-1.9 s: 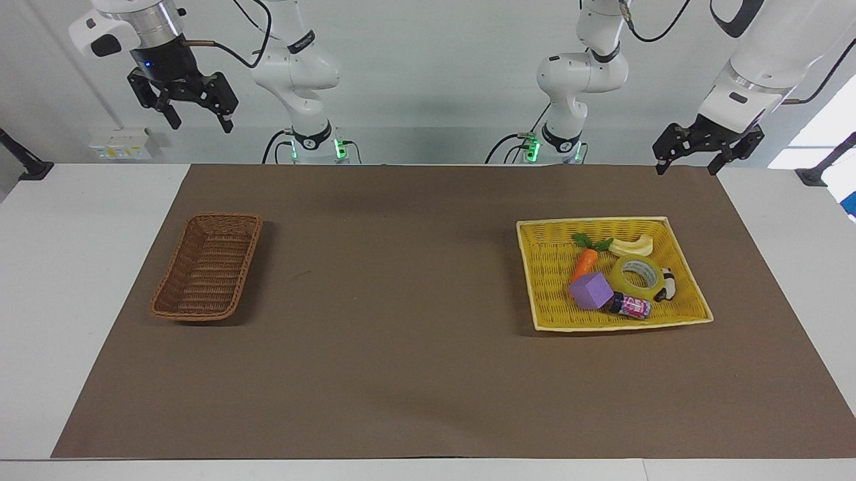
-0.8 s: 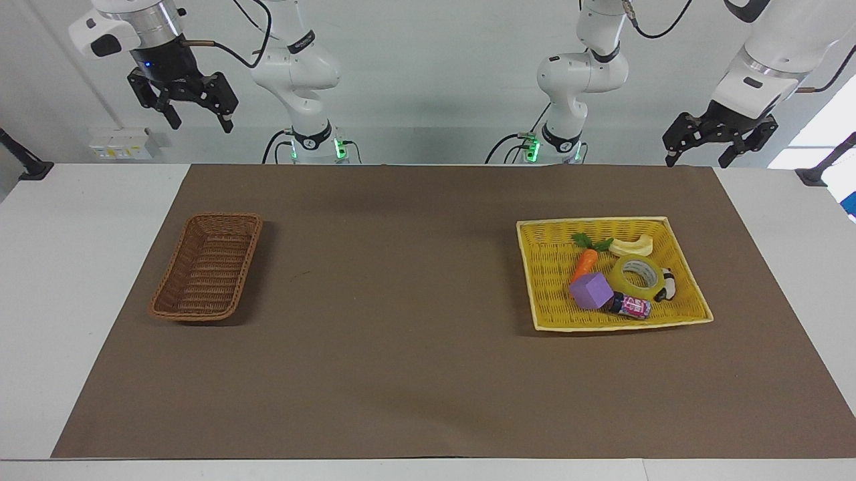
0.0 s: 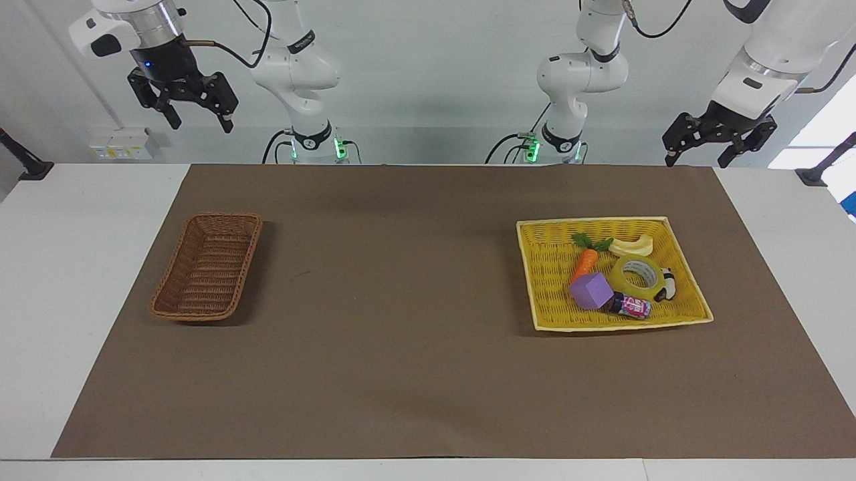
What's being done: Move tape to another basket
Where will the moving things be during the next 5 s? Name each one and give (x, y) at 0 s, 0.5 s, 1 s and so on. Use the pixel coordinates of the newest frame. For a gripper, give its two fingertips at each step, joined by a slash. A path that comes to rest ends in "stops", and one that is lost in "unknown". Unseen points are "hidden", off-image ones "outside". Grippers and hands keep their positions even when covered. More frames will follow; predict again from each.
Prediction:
yellow tape roll: (637, 278) (637, 278) (637, 278) (637, 278) (637, 278) (637, 278) (635, 270) (637, 254) (603, 237) (511, 221) (457, 191)
robot's left gripper: (672, 163)/(721, 163) (678, 166)/(726, 165) (682, 195)/(728, 193) (665, 239)/(706, 239) (636, 258)/(674, 265) (637, 271)/(666, 279) (641, 277)/(650, 279) (658, 262)/(667, 264) (617, 239)/(626, 239) (524, 223)/(532, 222) (467, 189)/(476, 189)
robot's right gripper: (179, 125)/(228, 129) (179, 125)/(228, 129) (179, 125)/(228, 129) (179, 125)/(228, 129) (179, 125)/(228, 129) (179, 125)/(228, 129) (179, 125)/(228, 129) (179, 125)/(228, 129) (179, 125)/(228, 129) (172, 114)/(220, 118) (233, 144)/(273, 135)

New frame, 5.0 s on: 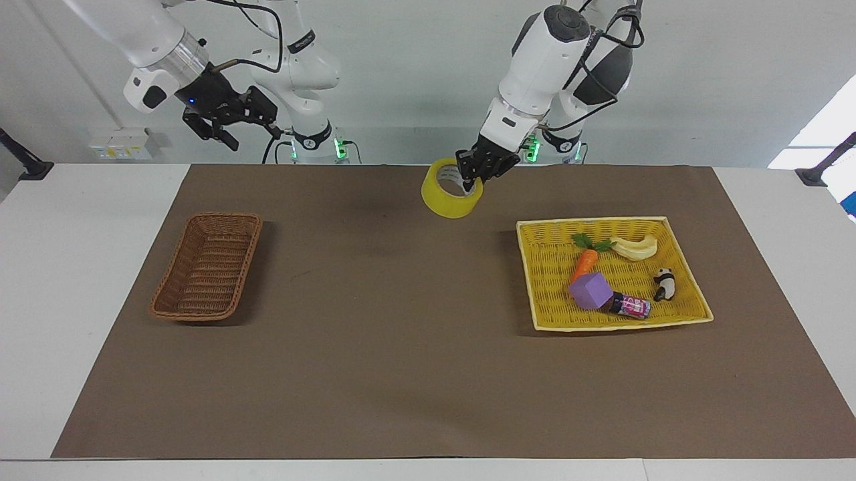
yellow tape roll: (452, 188) (452, 188) (452, 188) (451, 188) (444, 185) (440, 183) (434, 186) (395, 201) (293, 240) (234, 250) (218, 258)
robot's left gripper: (467, 189)/(475, 188) (467, 189)/(476, 189) (467, 189)/(476, 189) (465, 188)/(474, 187) (459, 185)/(468, 184) (455, 183)/(463, 182) (448, 181)/(465, 180) (459, 173)/(495, 172) (538, 186)/(571, 183) (613, 195)/(653, 194) (642, 172)/(690, 174)
robot's right gripper: (238, 146)/(278, 135) (290, 153)/(320, 133) (344, 166)/(371, 144) (388, 175)/(416, 155) (403, 189)/(431, 171) (411, 188)/(438, 172) (421, 187)/(432, 181) (389, 207)/(389, 207) (290, 246)/(290, 246) (229, 258)/(229, 258) (213, 266)/(214, 265)

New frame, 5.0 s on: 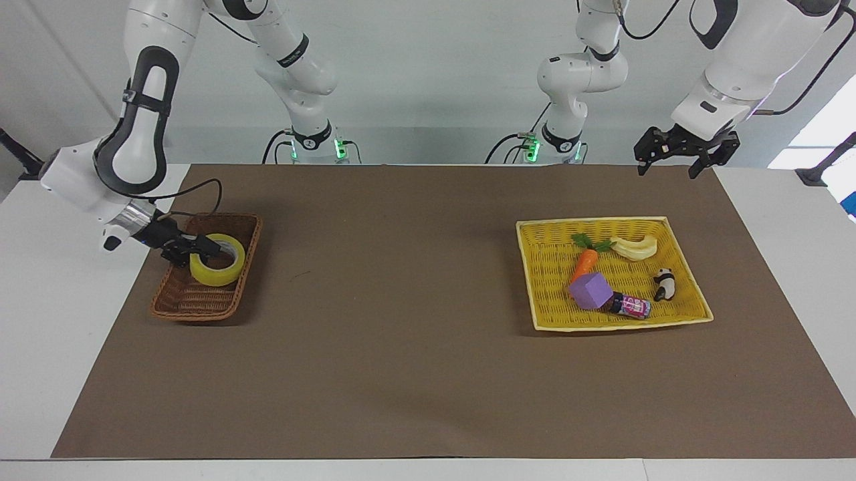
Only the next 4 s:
robot's right gripper: (213, 266)/(215, 266) (196, 268)/(216, 262) (157, 269)/(192, 259) (172, 238)/(214, 238) (217, 191)/(258, 197) (208, 159)/(251, 166) (190, 152)/(234, 157) (191, 148)/(238, 153) (189, 141)/(236, 145)

